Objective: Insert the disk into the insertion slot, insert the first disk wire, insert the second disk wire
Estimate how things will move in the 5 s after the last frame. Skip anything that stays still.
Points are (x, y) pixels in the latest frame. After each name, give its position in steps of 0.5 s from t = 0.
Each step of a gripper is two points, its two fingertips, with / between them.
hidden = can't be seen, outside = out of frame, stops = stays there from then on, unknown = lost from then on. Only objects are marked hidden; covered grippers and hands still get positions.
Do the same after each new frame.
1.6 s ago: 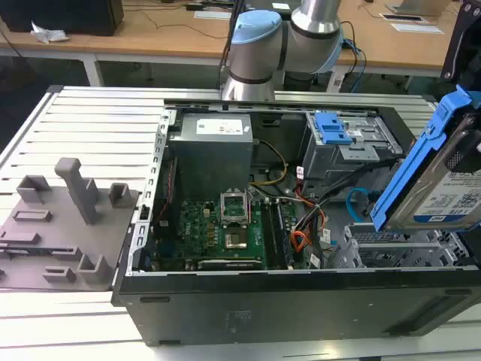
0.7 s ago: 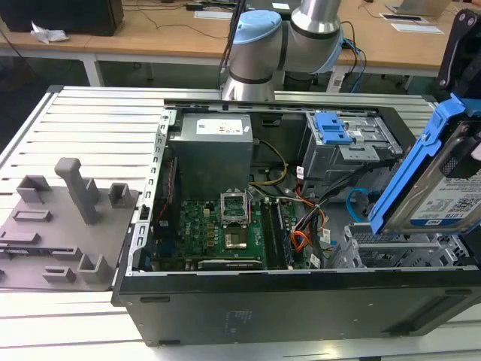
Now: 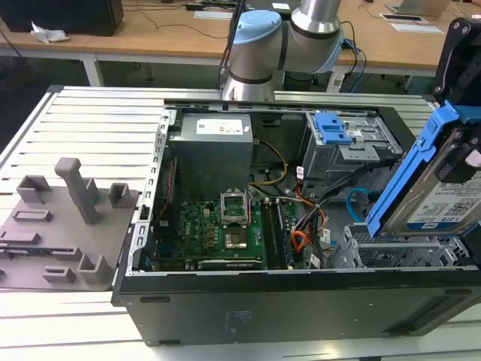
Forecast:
hard disk in blue caddy: (455, 175) (452, 178) (448, 177) (443, 173) (438, 169) (434, 166) (431, 164) (428, 162) (427, 162) (425, 165) (424, 167)
gripper: (436, 150)/(453, 171) (432, 154)/(447, 175) (427, 158)/(442, 178) (424, 158)/(439, 179) (418, 151)/(432, 170) (410, 140)/(423, 158) (406, 137)/(419, 154) (405, 138)/(418, 156) (405, 140)/(417, 158) (402, 144)/(414, 162) (401, 146)/(413, 163)

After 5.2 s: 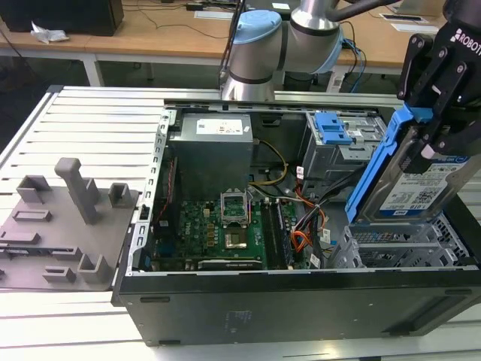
hard disk in blue caddy: (425, 168) (429, 170) (432, 172) (432, 178) (431, 183) (428, 188) (425, 194) (421, 199) (418, 205) (413, 210) (411, 214)
gripper: (401, 147)/(413, 164) (407, 148)/(419, 166) (409, 151)/(421, 168) (410, 156)/(422, 174) (409, 161)/(421, 179) (407, 166)/(418, 184) (404, 171)/(415, 188) (400, 178)/(410, 196) (397, 182)/(407, 200) (394, 187)/(404, 205) (391, 191)/(401, 209)

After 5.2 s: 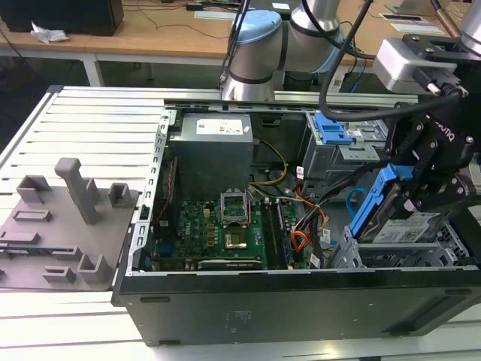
hard disk in blue caddy: (410, 215) (408, 218) (402, 226) (384, 249) (378, 257) (375, 261) stops
gripper: (390, 193)/(400, 210) (388, 196)/(397, 213) (386, 199)/(395, 217) (386, 199)/(395, 217) (385, 197)/(396, 219) (387, 202)/(393, 215) (390, 208)/(390, 208) (390, 208)/(390, 208) (395, 208)/(395, 208) (398, 210)/(398, 210) (394, 217)/(395, 218)

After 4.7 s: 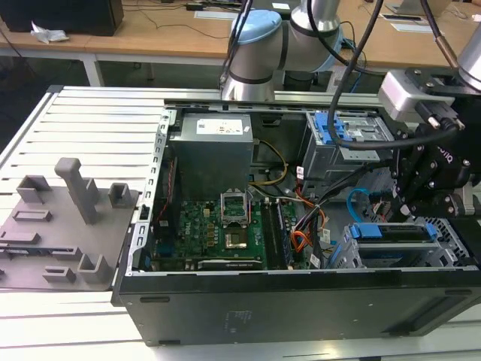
gripper: (397, 212)/(397, 212) (396, 219)/(396, 219) (398, 220)/(398, 220) (398, 221)/(398, 222) (398, 221)/(398, 222) (398, 221)/(398, 222) (396, 218)/(400, 226) (402, 215)/(409, 228) (410, 215)/(417, 228) (410, 214)/(418, 227) (414, 209)/(422, 222)

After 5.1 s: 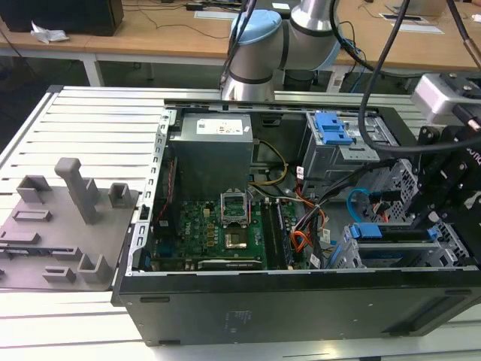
gripper: (415, 208)/(423, 221) (422, 200)/(430, 213) (424, 197)/(432, 210) (422, 195)/(431, 208) (417, 186)/(425, 199) (412, 180)/(420, 192) (408, 174)/(416, 185) (405, 173)/(412, 184) (402, 171)/(409, 182) (398, 176)/(405, 187) (395, 181)/(401, 191)

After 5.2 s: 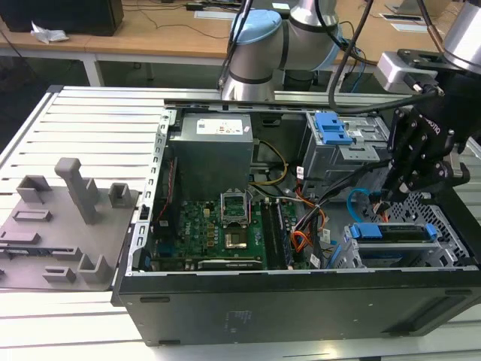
black power connector with orange wires: (386, 201) (386, 201) (386, 201) (386, 201) (387, 203) (388, 206) (391, 209) (393, 212) (396, 213) (398, 215) (401, 217)
gripper: (391, 185)/(397, 195) (390, 187)/(396, 198) (392, 190)/(394, 194) (392, 190)/(394, 194) (393, 192)/(395, 195) (395, 196)/(397, 200) (397, 200)/(399, 204) (399, 203)/(401, 207) (401, 206)/(403, 210) (405, 207)/(407, 211) (409, 210)/(411, 214)

